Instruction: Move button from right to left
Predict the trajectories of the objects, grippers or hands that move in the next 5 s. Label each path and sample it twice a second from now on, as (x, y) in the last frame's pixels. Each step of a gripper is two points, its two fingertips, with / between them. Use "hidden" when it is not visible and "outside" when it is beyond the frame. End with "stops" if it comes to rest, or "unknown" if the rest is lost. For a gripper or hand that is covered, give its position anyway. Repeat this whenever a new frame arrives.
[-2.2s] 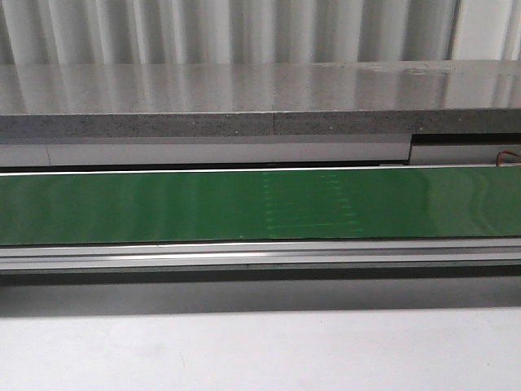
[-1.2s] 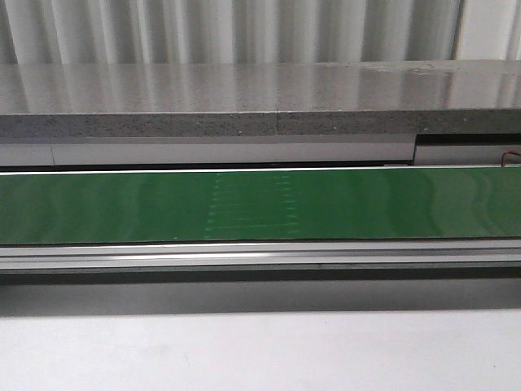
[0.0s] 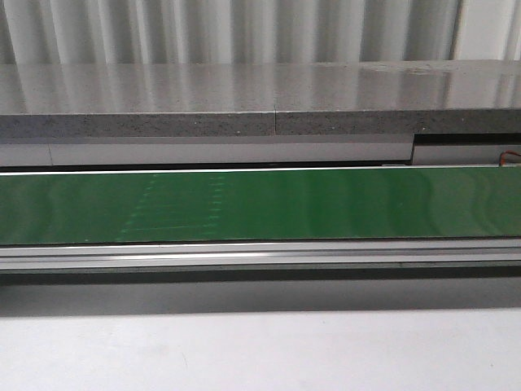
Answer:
yellow push button with black and blue body: hidden hidden hidden hidden hidden hidden hidden (514, 176) (497, 183) (480, 189) (452, 190)

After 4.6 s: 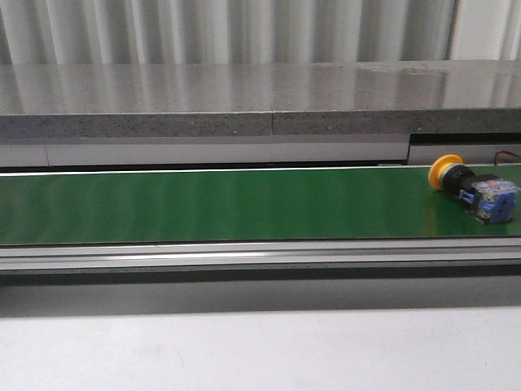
yellow push button with black and blue body: (475, 190) (446, 190) (416, 191) (385, 191) (351, 192) (317, 193) (284, 194) (256, 194) (225, 195) (194, 195) (165, 195)
robot's left gripper: outside outside outside outside outside outside outside outside/(0, 135) (100, 161)/(172, 149) (163, 196)/(232, 189) (154, 225)/(216, 222)

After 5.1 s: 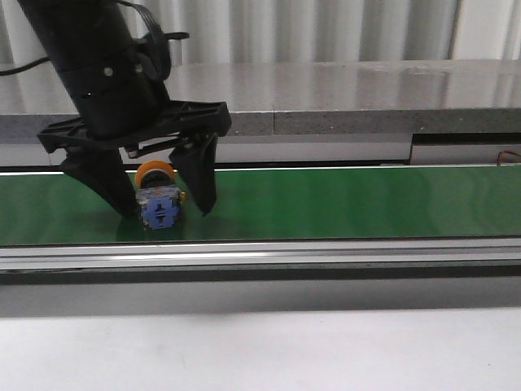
yellow push button with black and blue body: (159, 195) (60, 111) hidden hidden hidden hidden hidden hidden hidden hidden hidden
robot's left gripper: (149, 236)/(210, 236) (126, 198)/(161, 201) outside outside outside outside outside outside outside stops

